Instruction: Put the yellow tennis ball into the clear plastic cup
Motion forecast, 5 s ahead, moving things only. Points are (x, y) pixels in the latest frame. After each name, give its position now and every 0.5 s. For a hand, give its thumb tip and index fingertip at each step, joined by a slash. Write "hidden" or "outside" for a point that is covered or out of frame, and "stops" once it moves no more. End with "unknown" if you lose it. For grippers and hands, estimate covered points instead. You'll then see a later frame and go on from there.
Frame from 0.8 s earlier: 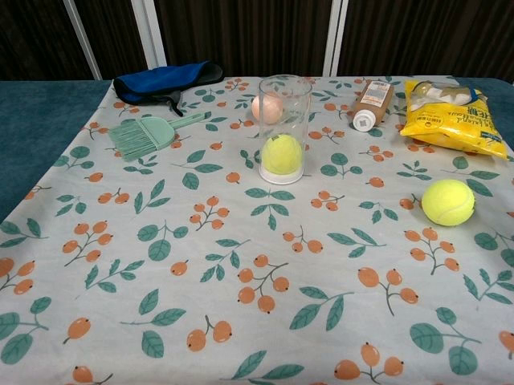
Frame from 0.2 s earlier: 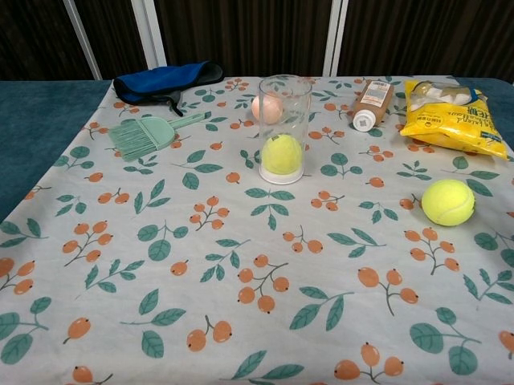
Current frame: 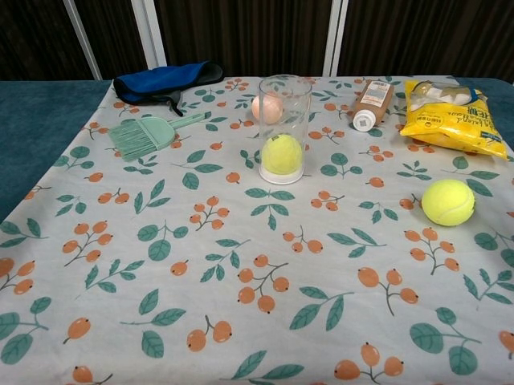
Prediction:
yellow tennis ball: (448, 202) (448, 202) (448, 202) (448, 202) (448, 202) (446, 200) (442, 163) (398, 47) (318, 43) (288, 54) (292, 74)
black five-fingered robot hand: outside outside outside (480, 218)/(439, 148) (454, 228)/(421, 175) (437, 221)/(418, 188) (427, 183)/(413, 154) (381, 71)/(373, 30) (301, 66)/(297, 25) (271, 76)/(265, 36) (280, 77)/(268, 33)

